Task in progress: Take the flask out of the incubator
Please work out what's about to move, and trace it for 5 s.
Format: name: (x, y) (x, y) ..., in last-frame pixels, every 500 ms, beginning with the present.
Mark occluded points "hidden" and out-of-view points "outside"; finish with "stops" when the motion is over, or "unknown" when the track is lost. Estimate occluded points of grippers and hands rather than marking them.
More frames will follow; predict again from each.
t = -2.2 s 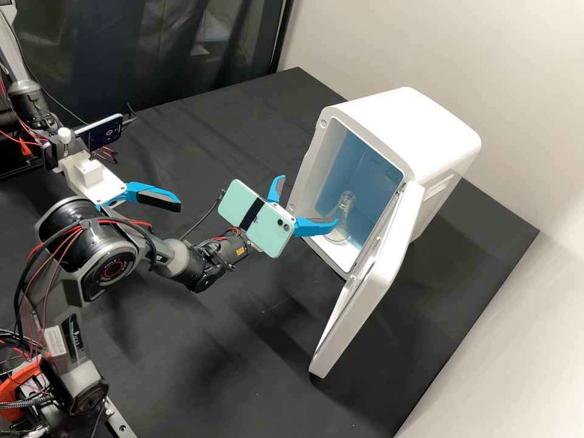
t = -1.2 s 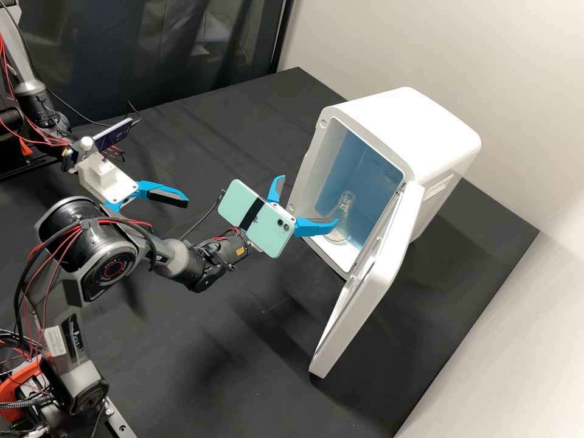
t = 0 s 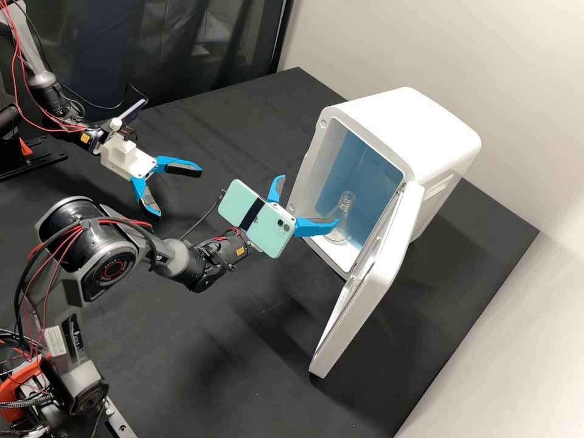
robot's right gripper: (308, 220) (308, 220) (308, 223) (316, 217) (320, 226) (324, 228) (320, 232) (323, 240) (333, 243) (339, 231) (346, 232)

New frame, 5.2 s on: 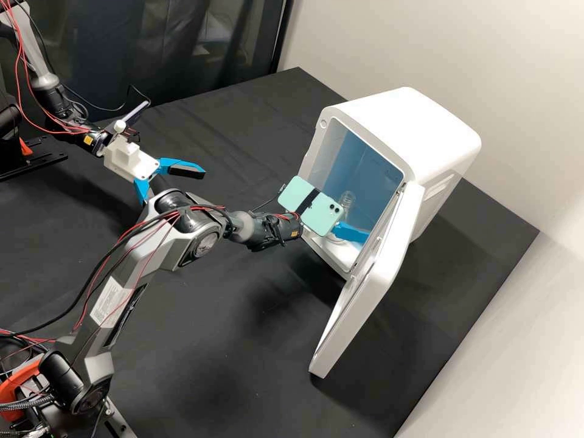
clear glass conical flask: (340, 220) (340, 220) (340, 220) (340, 220) (340, 220) (340, 220) (341, 220) (341, 219) (344, 219) (356, 218) (363, 219)
robot's right gripper: (349, 232) (345, 225) (342, 228) (342, 232) (341, 233) (341, 236) (343, 234) (342, 233) (344, 234) (361, 232) (363, 232)

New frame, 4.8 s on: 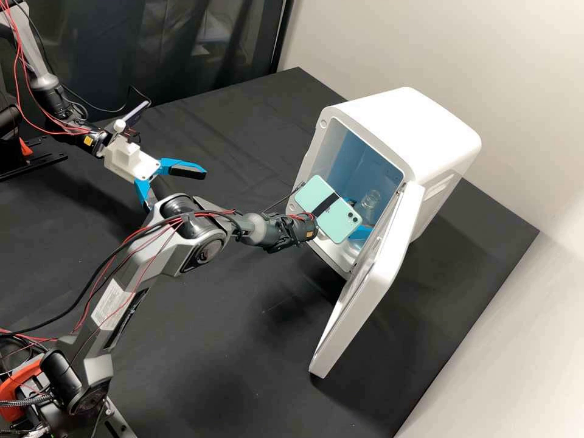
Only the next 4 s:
clear glass conical flask: (363, 218) (360, 218) (350, 217) (331, 216) (312, 215) (293, 214) (282, 220) (278, 237) (279, 242)
robot's right gripper: (363, 232) (362, 232) (353, 231) (338, 241) (318, 242) (297, 231) (286, 235) (279, 253) (279, 259)

